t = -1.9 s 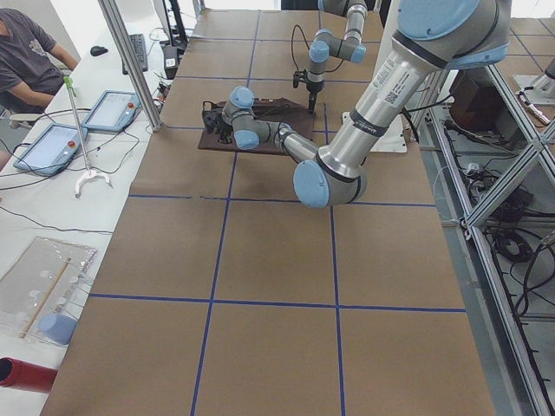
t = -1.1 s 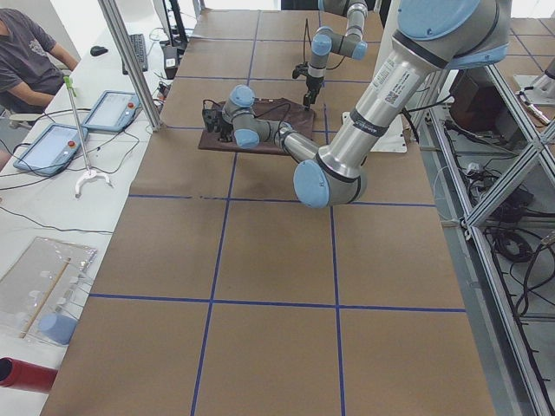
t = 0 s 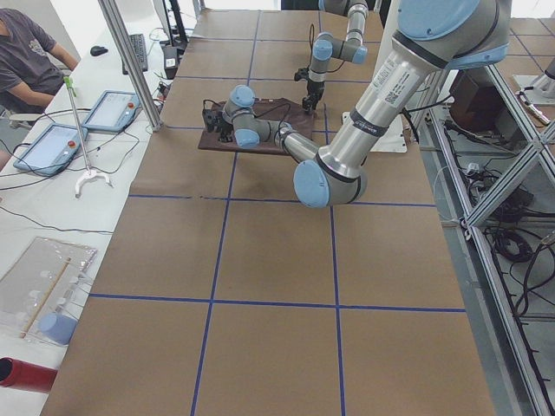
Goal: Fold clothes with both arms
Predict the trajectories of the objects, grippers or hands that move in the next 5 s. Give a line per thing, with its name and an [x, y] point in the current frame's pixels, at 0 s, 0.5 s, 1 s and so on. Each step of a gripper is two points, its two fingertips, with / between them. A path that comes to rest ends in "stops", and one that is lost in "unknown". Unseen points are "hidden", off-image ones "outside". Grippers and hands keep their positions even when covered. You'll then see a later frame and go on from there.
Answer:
robot's left gripper: [219, 140]/[217, 132] [219, 140]/[217, 132] [222, 137]/[219, 129] [256, 134]/[252, 126] [302, 147]/[297, 139] [312, 155]/[307, 147] [314, 155]/[309, 148] [312, 148]/[312, 148] [320, 129]/[320, 129] [314, 119]/[314, 119] [284, 123]/[284, 122]
robot's right gripper: [307, 115]/[313, 111] [311, 114]/[311, 113] [311, 112]/[312, 112] [312, 108]/[313, 108] [313, 107]/[313, 107] [313, 107]/[313, 107] [313, 107]/[313, 107] [313, 107]/[313, 107] [317, 98]/[318, 98] [305, 86]/[305, 86] [279, 85]/[279, 85]

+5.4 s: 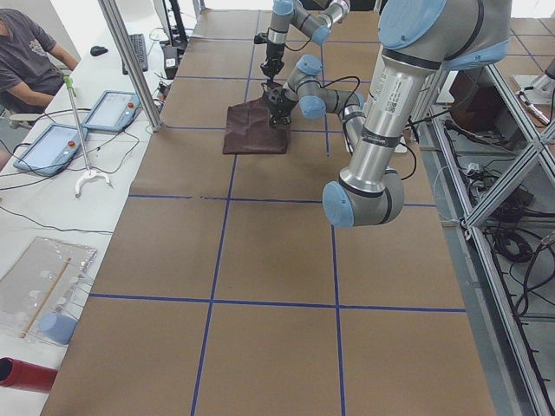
robot's left gripper: [264, 124]/[264, 124] [238, 136]/[237, 136] [217, 146]/[214, 137] [229, 151]/[227, 132] [210, 187]/[219, 167] [191, 240]/[209, 218] [221, 280]/[233, 252] [239, 290]/[249, 260] [237, 288]/[248, 259] [239, 294]/[248, 265] [255, 305]/[261, 275]
robot's right gripper: [265, 86]/[265, 86] [246, 95]/[246, 95] [218, 94]/[224, 92] [221, 78]/[231, 73] [232, 46]/[237, 41] [247, 24]/[249, 18] [261, 19]/[261, 13] [265, 16]/[265, 10] stops

